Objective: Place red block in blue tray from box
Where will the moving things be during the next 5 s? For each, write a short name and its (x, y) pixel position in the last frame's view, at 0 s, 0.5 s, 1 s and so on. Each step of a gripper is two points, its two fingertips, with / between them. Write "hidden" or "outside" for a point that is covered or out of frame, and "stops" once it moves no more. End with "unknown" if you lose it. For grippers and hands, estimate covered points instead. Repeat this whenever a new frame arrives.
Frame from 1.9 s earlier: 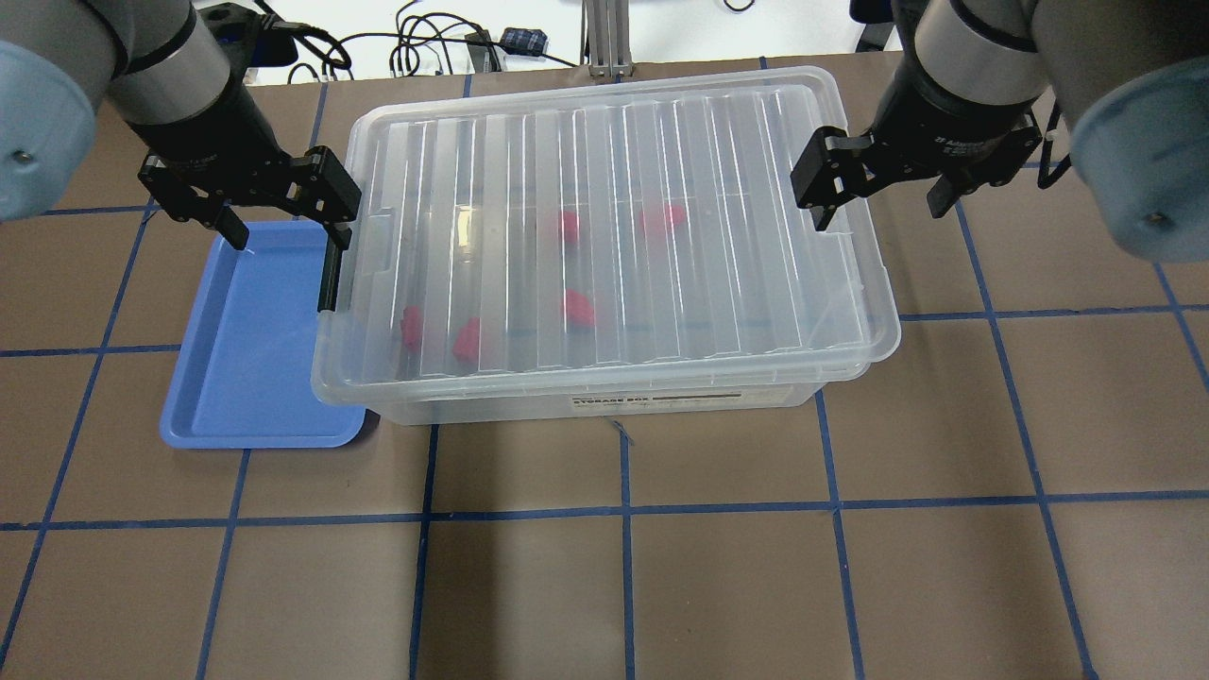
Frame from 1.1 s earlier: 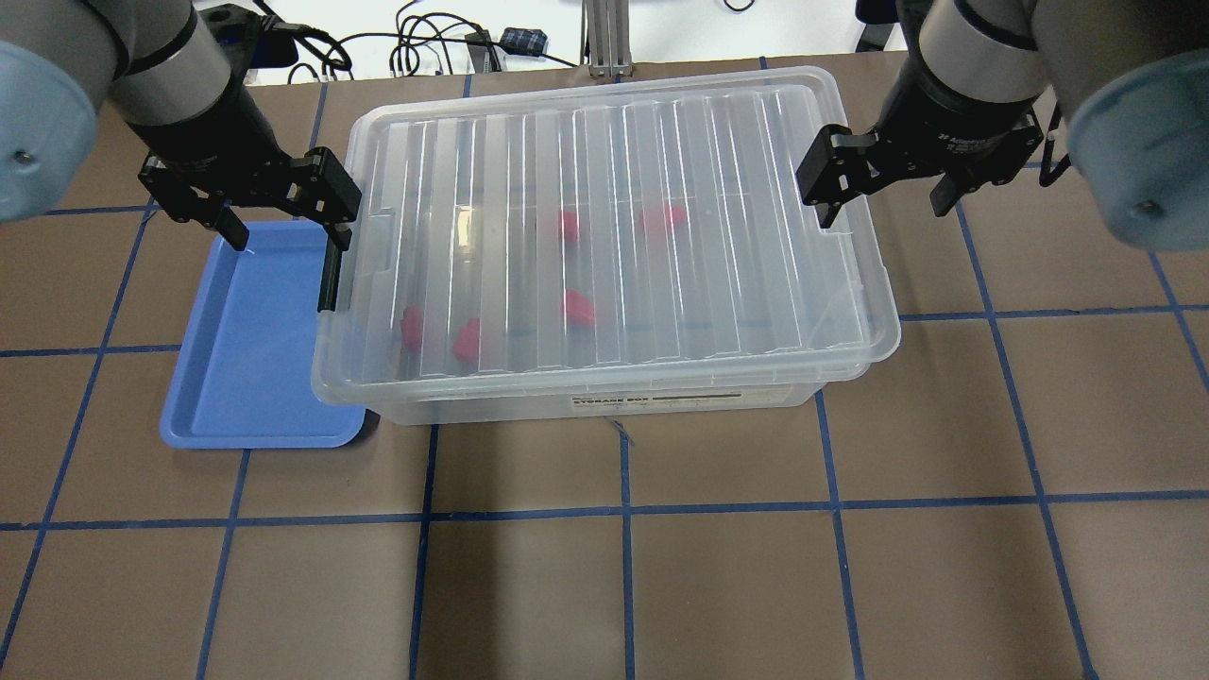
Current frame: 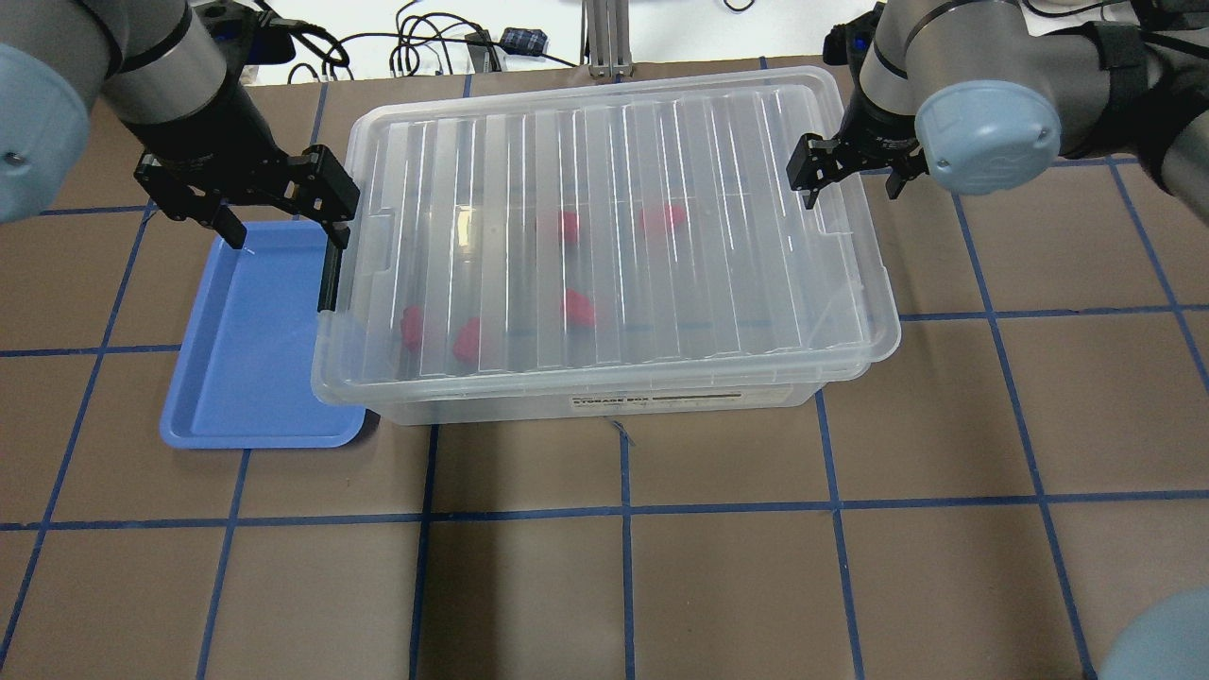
clear plastic box lid: (603, 232) (610, 232) (653, 228) (713, 225) (763, 223) (810, 223) (836, 221) stops
robot's left gripper: (248, 245)/(342, 244) (244, 246)/(339, 245) (244, 244)/(339, 243) (254, 251)/(347, 250) (260, 241)/(352, 240) (294, 240)/(378, 246) (353, 258)/(428, 270) (382, 283)/(450, 299) (399, 296)/(464, 313) (416, 312)/(475, 330) (425, 322)/(480, 339)
robot's right gripper: (816, 201)/(893, 192) (845, 200)/(921, 190) (888, 195)/(964, 184) (954, 188)/(1032, 180) (1005, 188)/(1085, 181) (1047, 191)/(1129, 187) (1078, 195)/(1160, 190) (1080, 162)/(1165, 156) (1029, 112)/(1125, 108) (902, 131)/(1007, 136) (864, 180)/(970, 189)

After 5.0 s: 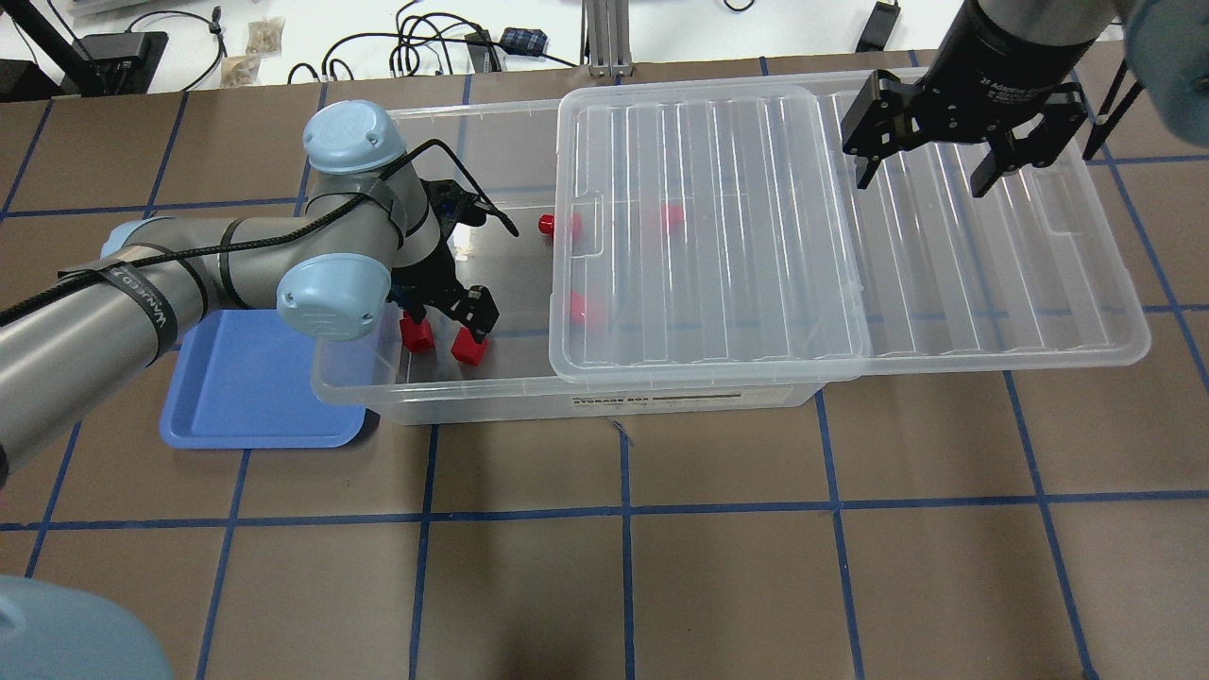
clear plastic box lid: (841, 221) (841, 221) (841, 221) (841, 221) (841, 221) (841, 221) (841, 221) (841, 221) (841, 221) (828, 221) (781, 223)
red block: (470, 342) (470, 342) (470, 344) (467, 340) (459, 322) (444, 287) (329, 208) (207, 233) (195, 268) (234, 305) (247, 320)
robot's left gripper: (425, 322)/(480, 339) (437, 334)/(491, 350) (443, 343)/(492, 359) (461, 353)/(480, 359) (456, 333)/(473, 338) (430, 274)/(449, 280) (338, 217)/(360, 220) (189, 237)/(212, 234) (202, 292)/(222, 290) (238, 323)/(256, 320) (254, 339)/(271, 336)
robot's right gripper: (864, 180)/(970, 189) (864, 181)/(970, 189) (864, 178)/(969, 186) (864, 176)/(969, 184) (868, 167)/(974, 174) (942, 137)/(1048, 139) (1085, 146)/(1182, 138) (1159, 184)/outside (1140, 205)/outside (1089, 205)/(1162, 197) (1040, 198)/(1112, 189)

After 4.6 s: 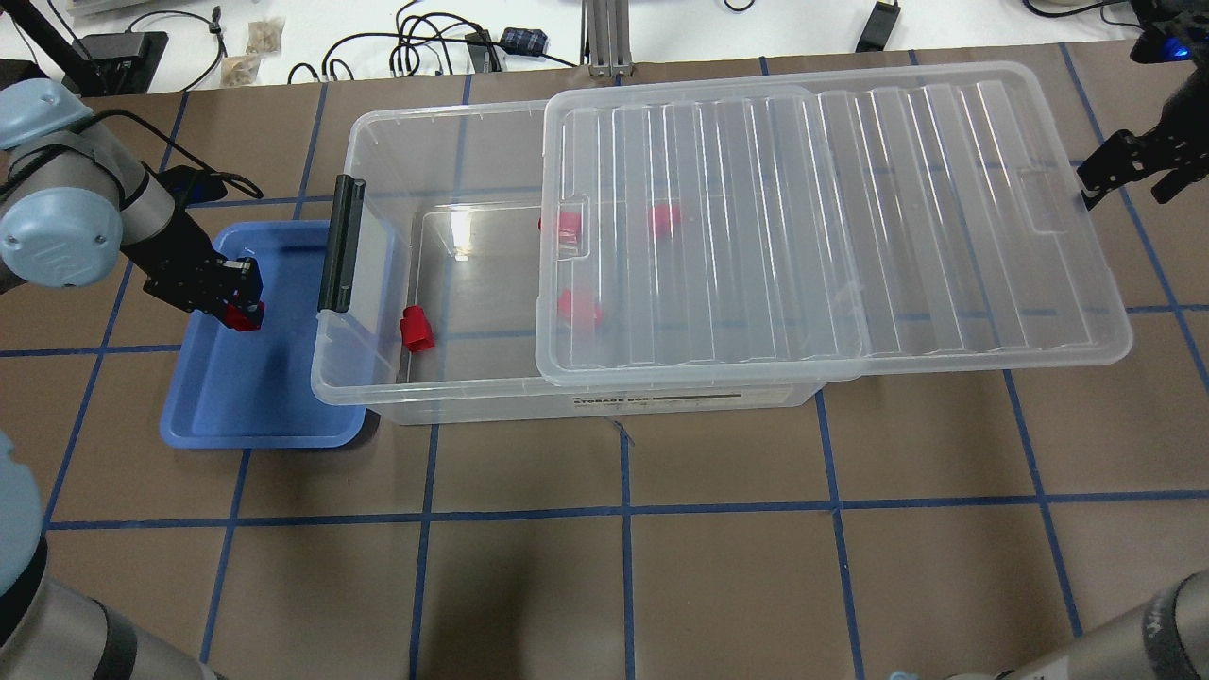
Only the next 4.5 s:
clear plastic box lid: (826, 221) (771, 223) (716, 225) (647, 230) (604, 232) stops
red block: (242, 312) (249, 322) (255, 332) stops
robot's left gripper: (242, 326)/(260, 324) (253, 341)/(270, 339) (251, 347)/(268, 345) (242, 345)/(276, 342) (201, 312)/(264, 307) (147, 263)/(219, 258) (165, 216)/(249, 210) (248, 215)/(339, 215) (280, 225)/(373, 229) (255, 241)/(351, 243)
robot's right gripper: (1081, 204)/(1154, 196) (1032, 197)/(1104, 188) (976, 190)/(1050, 183) (889, 187)/(965, 183) (871, 179)/(948, 174) (886, 135)/(971, 129) (860, 143)/(962, 136) (861, 180)/(971, 176) stops

